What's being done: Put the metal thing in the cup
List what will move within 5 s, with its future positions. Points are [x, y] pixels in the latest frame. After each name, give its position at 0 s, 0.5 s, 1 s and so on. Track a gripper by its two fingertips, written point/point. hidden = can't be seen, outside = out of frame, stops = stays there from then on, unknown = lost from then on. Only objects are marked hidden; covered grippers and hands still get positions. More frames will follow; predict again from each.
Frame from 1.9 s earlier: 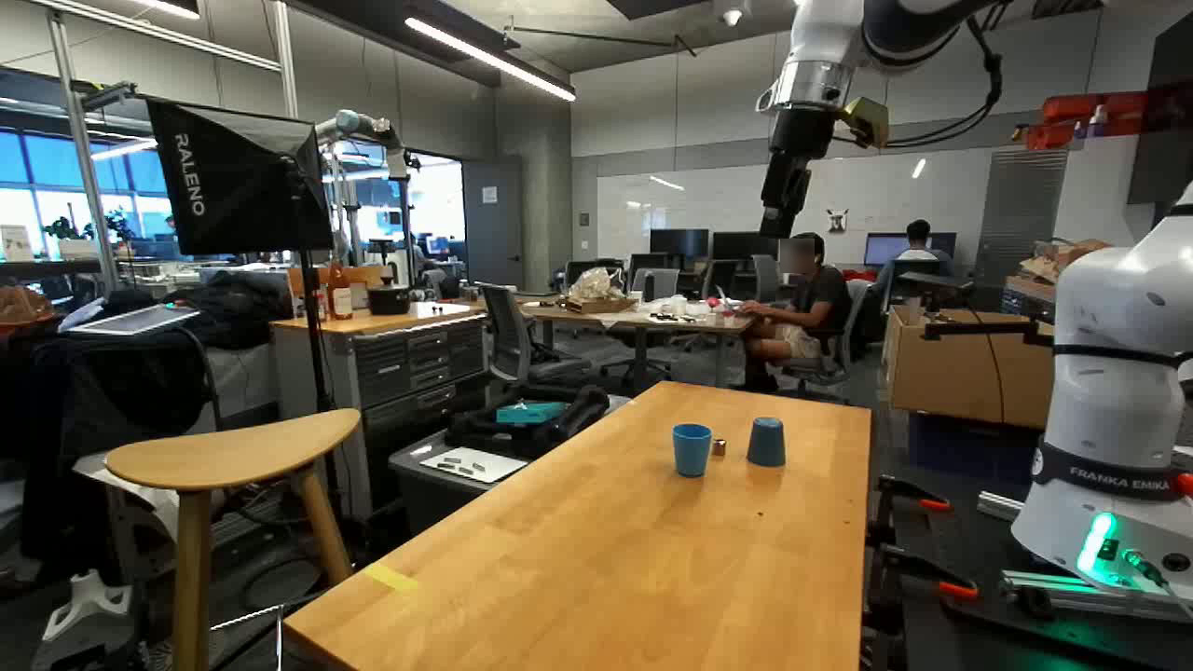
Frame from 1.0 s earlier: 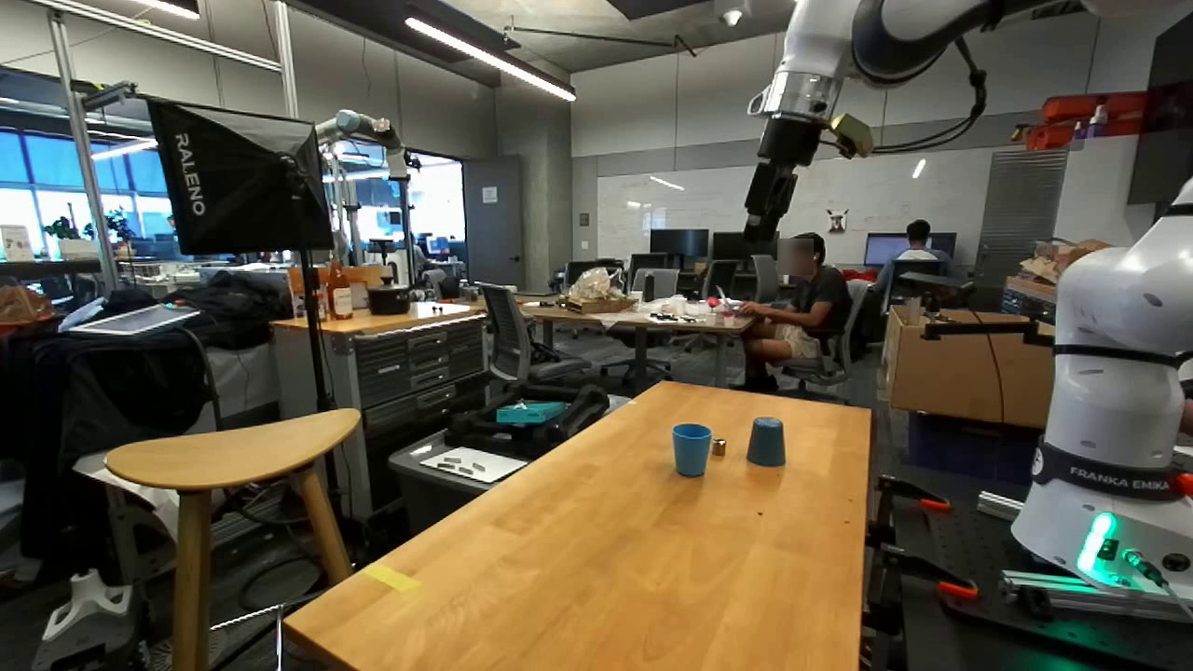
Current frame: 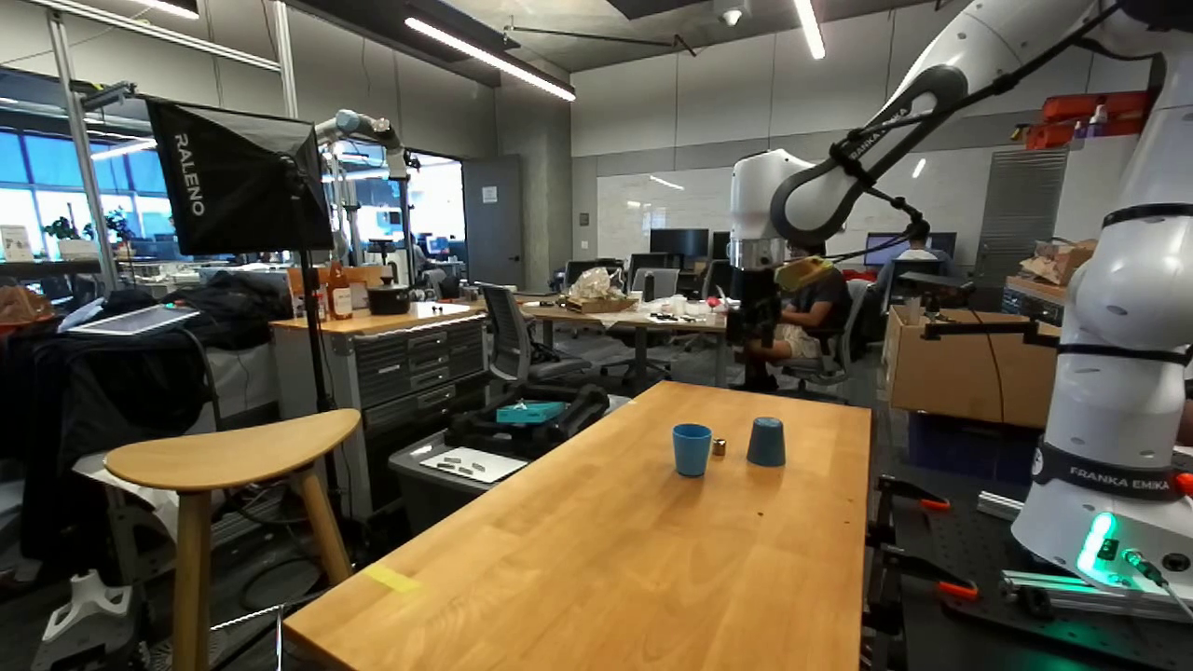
gripper: [765, 347]/[742, 362] [761, 360]/[738, 375] [739, 388]/[717, 404] [740, 412]/[715, 429] [738, 425]/[707, 440] [745, 434]/[710, 448] [746, 446]/[727, 452] [745, 447]/[731, 452] [757, 438]/[722, 449] stops

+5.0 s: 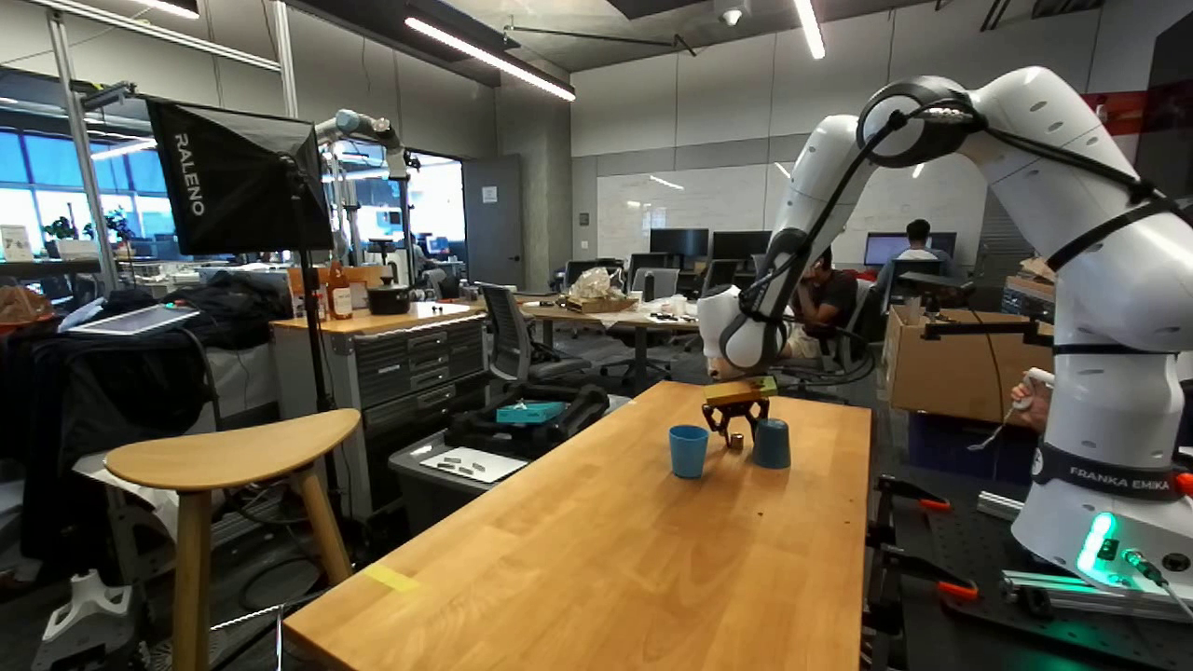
small metal piece: [736, 442] [740, 440] [720, 425] [699, 408] [688, 392] [698, 408] [699, 422] [694, 428] [692, 431] hidden hidden
gripper: [754, 439]/[729, 443] [749, 441]/[735, 442] [738, 433]/[725, 435] [706, 411]/[693, 412] [692, 390]/[678, 392] [709, 413]/[694, 416] [709, 424]/[694, 427] [703, 429]/[689, 432] [703, 438]/[688, 440] [700, 445]/[686, 448] [695, 435]/[669, 438]

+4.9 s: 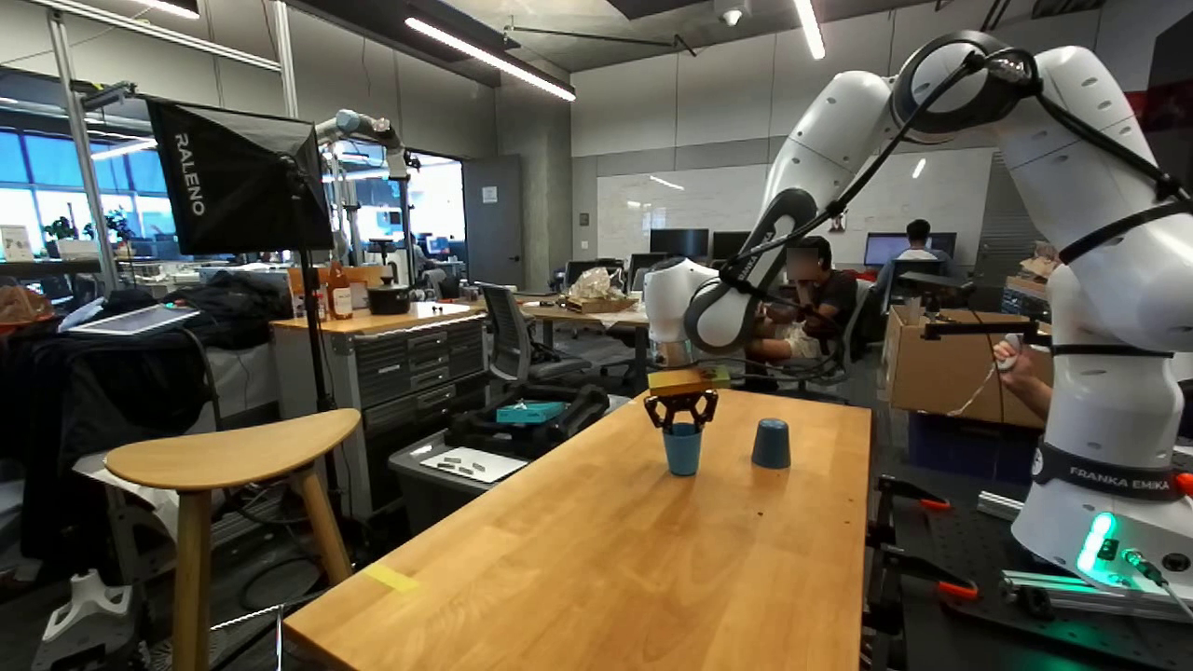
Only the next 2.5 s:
gripper: [696, 438]/[673, 441] [681, 416]/[668, 417] [672, 407]/[669, 407] [674, 353]/[650, 355] [667, 308]/[638, 310] [669, 299]/[645, 296]

